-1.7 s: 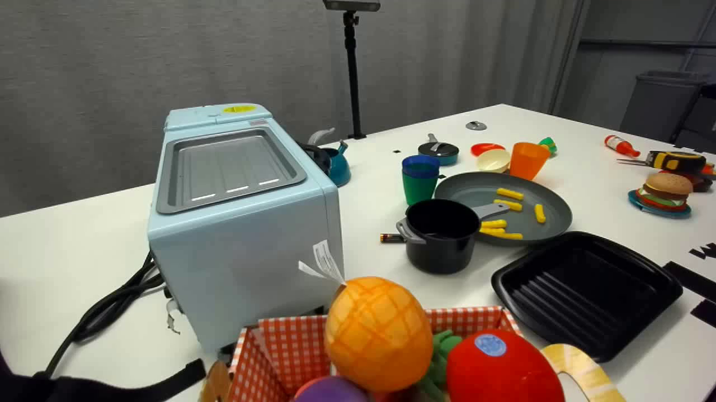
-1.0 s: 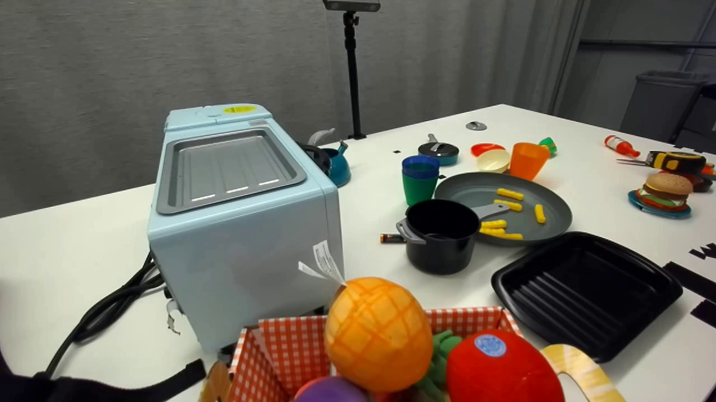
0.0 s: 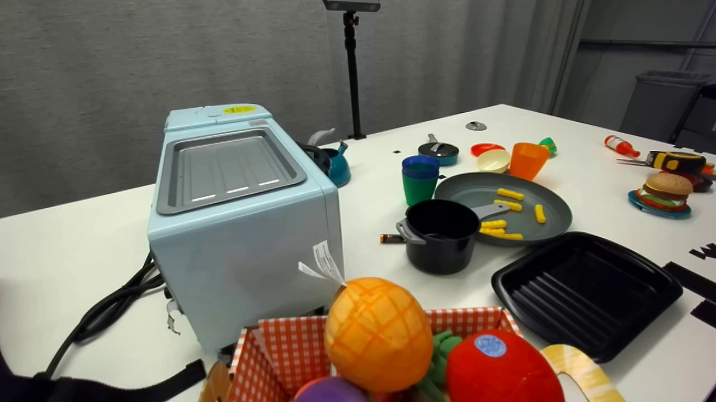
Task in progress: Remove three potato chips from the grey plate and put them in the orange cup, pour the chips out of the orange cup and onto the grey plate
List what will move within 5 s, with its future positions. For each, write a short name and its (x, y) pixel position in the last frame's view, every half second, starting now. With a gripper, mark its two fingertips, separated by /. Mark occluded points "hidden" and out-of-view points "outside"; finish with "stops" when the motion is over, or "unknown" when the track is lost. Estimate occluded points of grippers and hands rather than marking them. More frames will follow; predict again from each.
gripper: outside outside (674, 20)/(638, 31) (623, 88)/(593, 102) (601, 101)/(572, 116) (600, 103)/(572, 118) (593, 137)/(573, 156) (566, 169)/(558, 192) (535, 186)/(537, 209) (509, 199)/(517, 224) (501, 206)/(513, 231)

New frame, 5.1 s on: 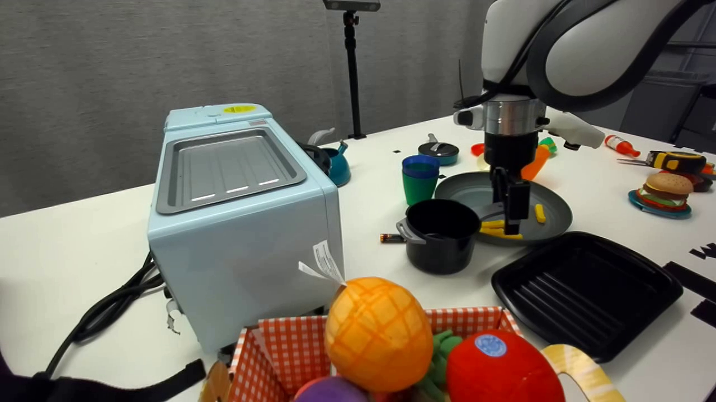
yellow potato chip: (508, 236) (508, 236) (505, 235) (504, 235) (511, 237) (514, 236) (516, 232) (519, 224) (527, 182) (530, 160) (537, 148)
yellow potato chip: (491, 231) (491, 231) (490, 230) (489, 229) (489, 230) (491, 231) (493, 227) (495, 217) (506, 176) (512, 153) (522, 140)
yellow potato chip: (492, 224) (492, 224) (492, 223) (492, 223) (493, 225) (493, 226) (494, 222) (497, 213) (507, 173) (513, 151) (523, 138)
gripper: (498, 206)/(510, 233) (486, 209)/(497, 237) (469, 192)/(473, 221) (480, 205)/(483, 235) (492, 214)/(498, 245) (499, 221)/(504, 242) (504, 224)/(507, 237) (508, 216)/(510, 228) (518, 176)/(517, 185) (523, 152)/(519, 160) (536, 140)/(529, 148)

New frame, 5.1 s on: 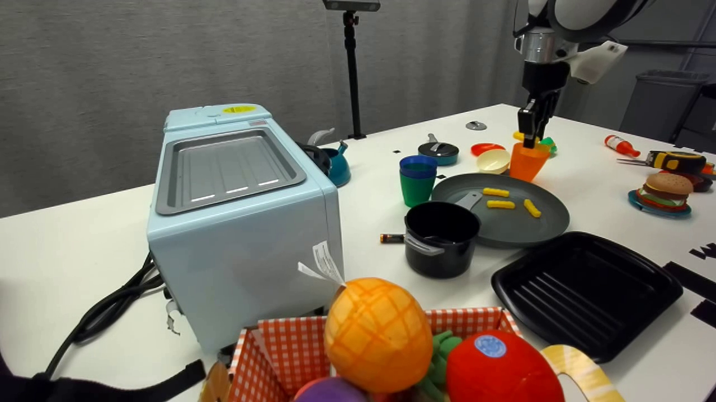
orange cup: (528, 162) (528, 162) (528, 162) (528, 162) (528, 162) (528, 162) (528, 162) (527, 162) (525, 162) (510, 154) (487, 144)
small cream bowl: (493, 161) (493, 161) (493, 161) (493, 161) (493, 161) (493, 161) (493, 161) (492, 161) (491, 161) (480, 159) (467, 159)
gripper: (537, 139)/(530, 146) (538, 135)/(530, 142) (538, 133)/(520, 146) (536, 132)/(516, 148) (537, 136)/(516, 152) (537, 137)/(516, 153) (541, 141)/(520, 157) (543, 152)/(522, 169) (539, 162)/(524, 175) (527, 156)/(512, 169) (489, 135)/(475, 147)

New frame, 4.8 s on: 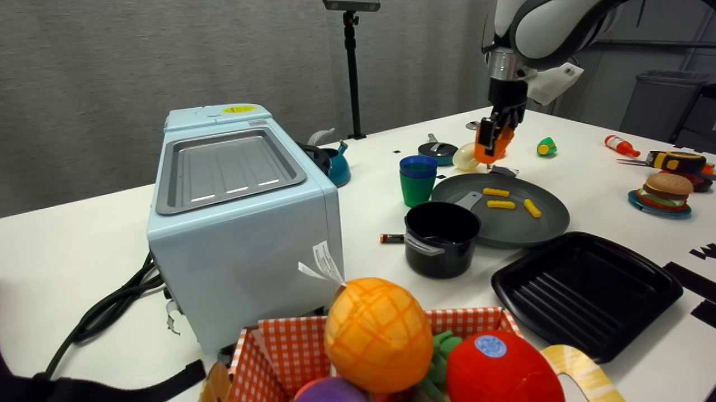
orange cup: (492, 144) (478, 145) (470, 134) (470, 107) (470, 79) (476, 63) (468, 34) (458, 9) (455, 0) (457, 0) (465, 9)
yellow potato chip: hidden hidden hidden hidden hidden hidden hidden hidden (489, 79) (508, 172) (520, 228)
gripper: (504, 143)/(489, 156) (477, 134)/(465, 148) (477, 148)/(469, 164) (471, 125)/(460, 143) (471, 88)/(458, 107) (477, 69)/(461, 89) (468, 40)/(450, 59) (461, 11)/(440, 29) outside/(438, 12) outside/(440, 8) (470, 15)/(447, 29)

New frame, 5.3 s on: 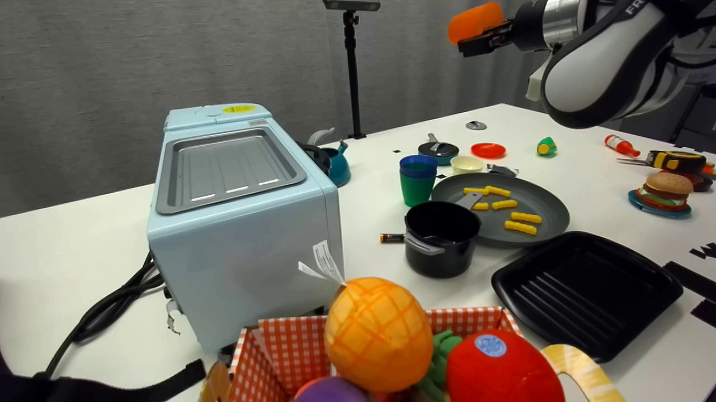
orange cup: (477, 25) (483, 43) (498, 83) (502, 120) (502, 142) (513, 155) (518, 163) stops
gripper: (481, 35)/(457, 47) (489, 48)/(465, 56) (510, 90)/(488, 100) (516, 125)/(497, 138) (516, 144)/(499, 155) (529, 157)/(512, 166) (534, 162)/(518, 173) (539, 157)/(518, 171) (532, 139)/(511, 152) (518, 105)/(500, 116) (523, 85)/(513, 93)

